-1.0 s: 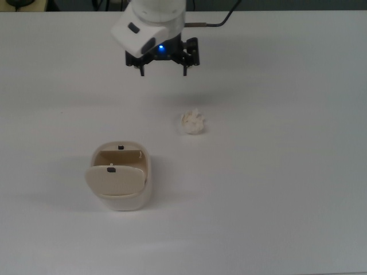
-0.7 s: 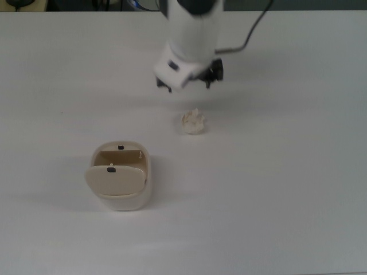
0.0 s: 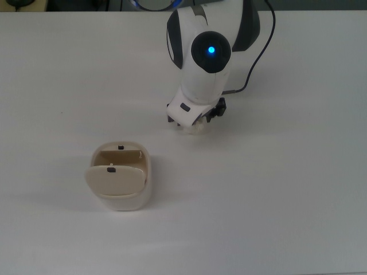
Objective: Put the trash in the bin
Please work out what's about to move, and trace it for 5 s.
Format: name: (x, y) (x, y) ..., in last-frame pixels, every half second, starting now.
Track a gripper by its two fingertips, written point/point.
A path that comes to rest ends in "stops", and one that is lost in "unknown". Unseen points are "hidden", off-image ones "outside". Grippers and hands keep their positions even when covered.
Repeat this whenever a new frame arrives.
crumpled white paper ball: (193, 122) (194, 125) (136, 117) (122, 149) (124, 167) (123, 172) (123, 174) stops
gripper: (180, 123)/(207, 120) (183, 128)/(194, 128) (126, 117)/(134, 118) (111, 155)/(120, 156) (102, 149)/(133, 154) (123, 98)/(163, 103) (117, 36)/(159, 42) (78, 40)/(121, 44) (88, 47)/(131, 51) (107, 50)/(149, 51) (111, 53)/(153, 54)

